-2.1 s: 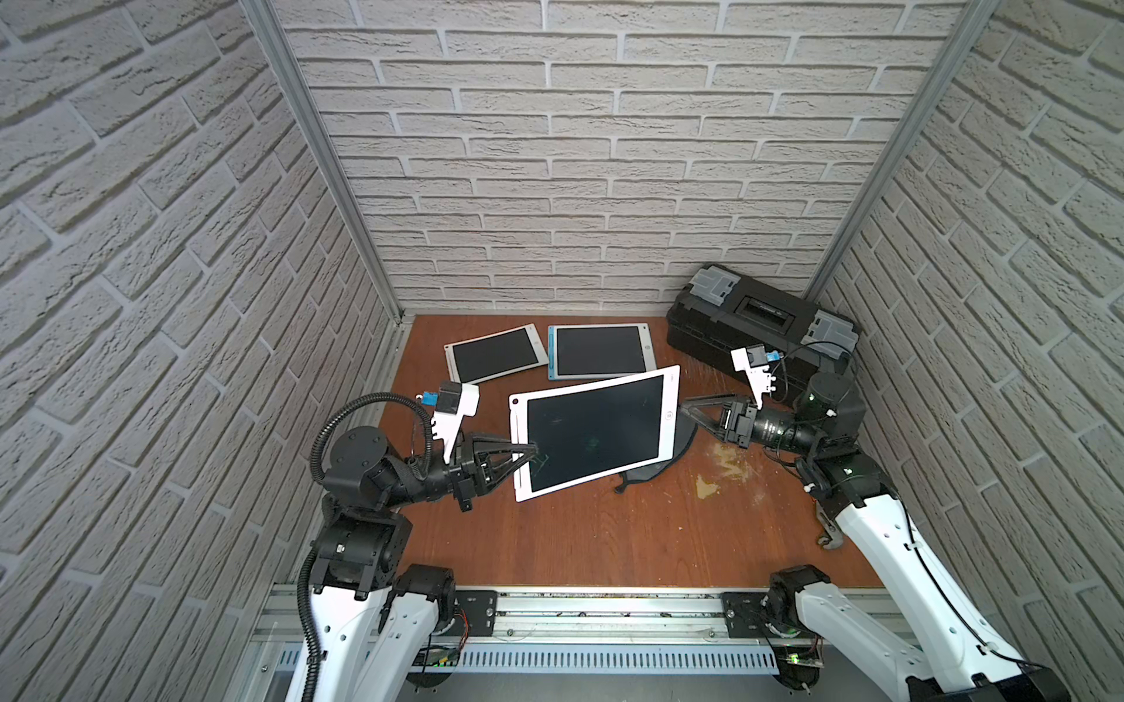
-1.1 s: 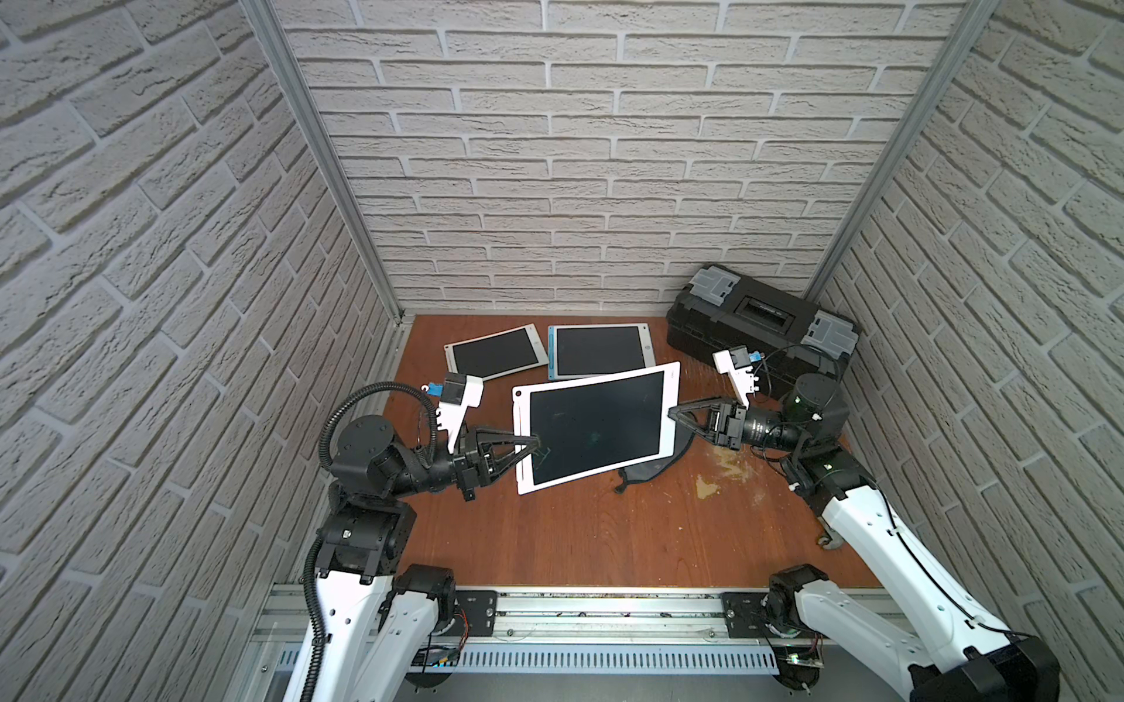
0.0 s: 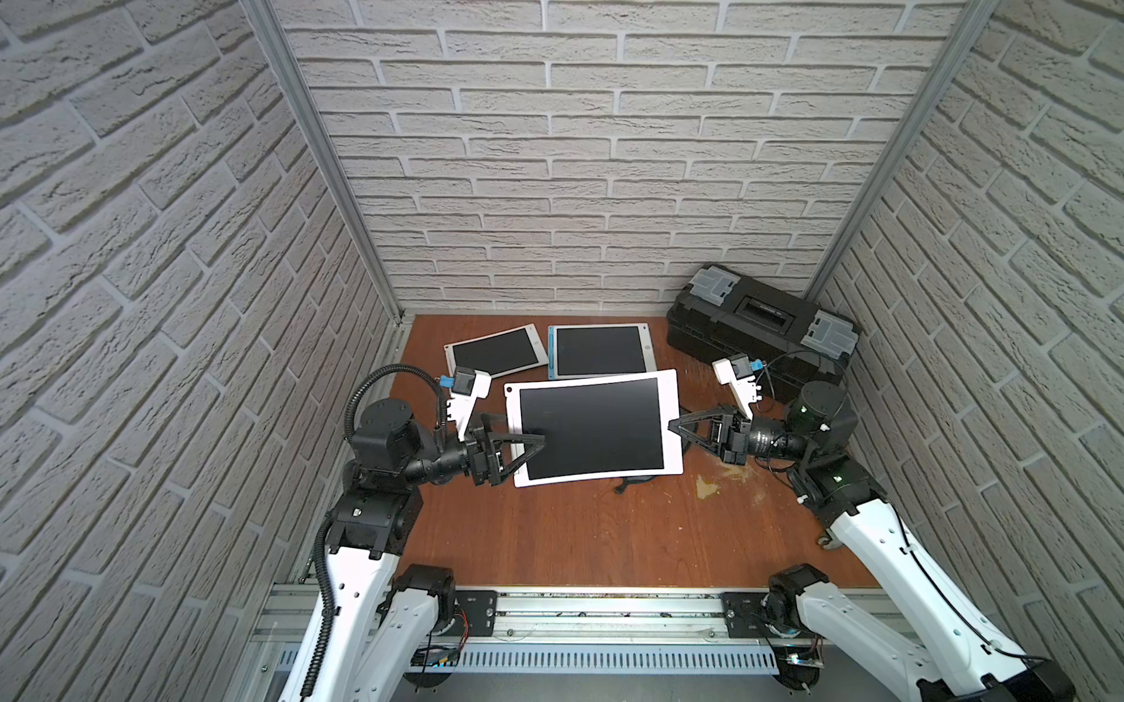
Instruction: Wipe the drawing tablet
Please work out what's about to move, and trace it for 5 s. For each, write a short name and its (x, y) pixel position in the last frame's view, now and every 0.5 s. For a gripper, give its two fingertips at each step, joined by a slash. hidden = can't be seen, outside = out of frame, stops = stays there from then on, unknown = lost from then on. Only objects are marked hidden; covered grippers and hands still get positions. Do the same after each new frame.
white drawing tablet with black screen: (594, 426) (599, 415) (565, 418) (510, 411) (501, 412) stops
robot's left gripper: (530, 424)/(542, 442) (450, 420)/(487, 413) (444, 438)/(480, 421) (449, 439)/(482, 421) (450, 439)/(484, 421) (449, 438)/(483, 421) (445, 436)/(478, 418) stops
robot's right gripper: (670, 424)/(670, 423) (664, 406)/(665, 406) (603, 407)/(604, 408) (551, 403)/(552, 404) (546, 402)/(547, 402) (543, 400)/(554, 408) (599, 370)/(613, 377) (651, 338)/(651, 338) stops

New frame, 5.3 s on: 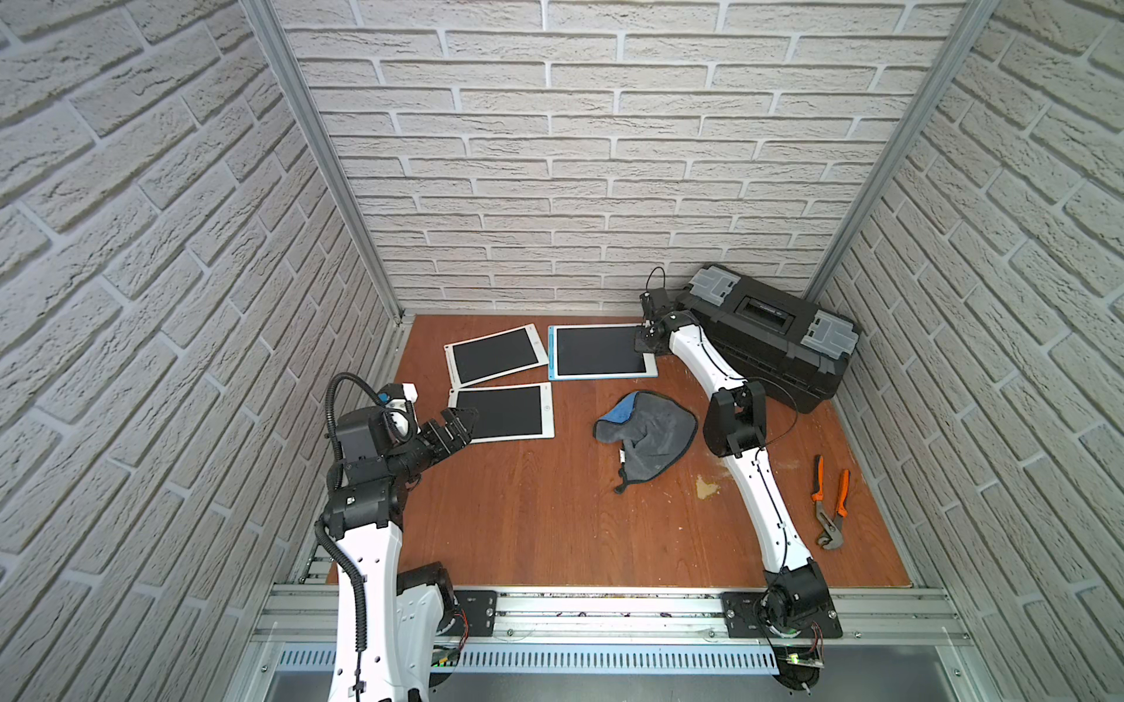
robot's right gripper: (650, 343)/(651, 343) (649, 343)/(650, 343) (644, 329)/(645, 329) (649, 344)/(650, 344) (653, 330)/(653, 330) (650, 343)/(651, 343) (654, 325)/(655, 325) (649, 340)/(650, 340) (647, 344)/(648, 344) (694, 319)/(706, 319) (723, 411)/(773, 407)

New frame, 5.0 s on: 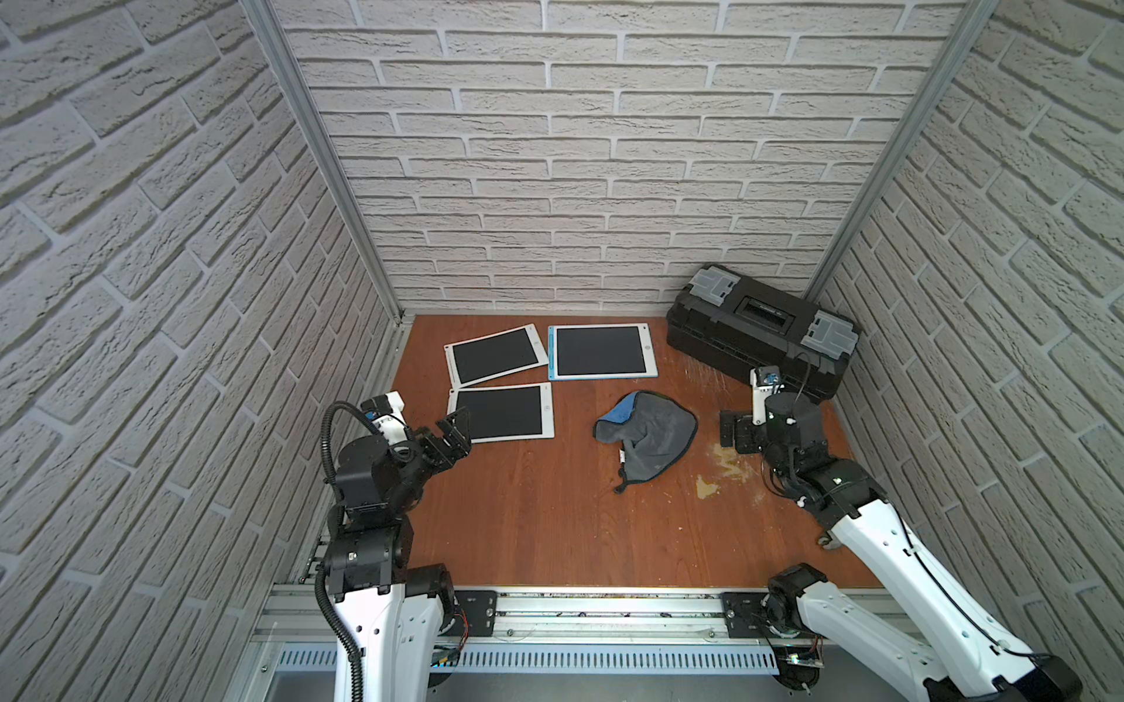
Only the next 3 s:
robot's right gripper: (723, 411)/(773, 407) (710, 415)/(754, 410) (723, 400)/(765, 402) (727, 407)/(771, 411) (712, 407)/(755, 406) stops

